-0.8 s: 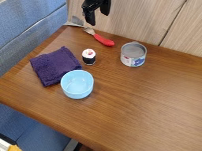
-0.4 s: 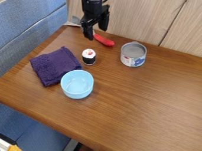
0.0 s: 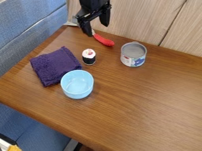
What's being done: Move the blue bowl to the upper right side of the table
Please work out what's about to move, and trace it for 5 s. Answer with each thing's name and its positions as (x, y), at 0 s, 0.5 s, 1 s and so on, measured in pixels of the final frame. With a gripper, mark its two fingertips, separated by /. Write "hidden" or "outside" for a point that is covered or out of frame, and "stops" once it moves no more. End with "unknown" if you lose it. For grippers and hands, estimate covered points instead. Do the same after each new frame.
blue bowl: (77, 84) (77, 84) (77, 84) (77, 84) (76, 82) (77, 79) (87, 76) (104, 77) (122, 77) (141, 74) (149, 71)
black robot gripper: (90, 36)/(106, 26) (64, 52)/(87, 46) (53, 67)/(79, 64) (52, 78)/(77, 79) (54, 82)/(72, 84) (59, 83)/(68, 83) (69, 81)/(75, 80) (86, 81)/(92, 80) (103, 80)/(109, 79) (123, 78)/(129, 76) (131, 76)/(137, 75)

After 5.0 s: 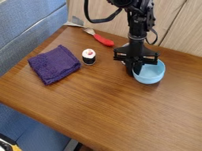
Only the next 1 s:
blue bowl: (149, 71) (149, 72) (153, 74)
black robot gripper: (131, 76)/(137, 75) (123, 75)/(140, 76) (121, 72)/(144, 75)

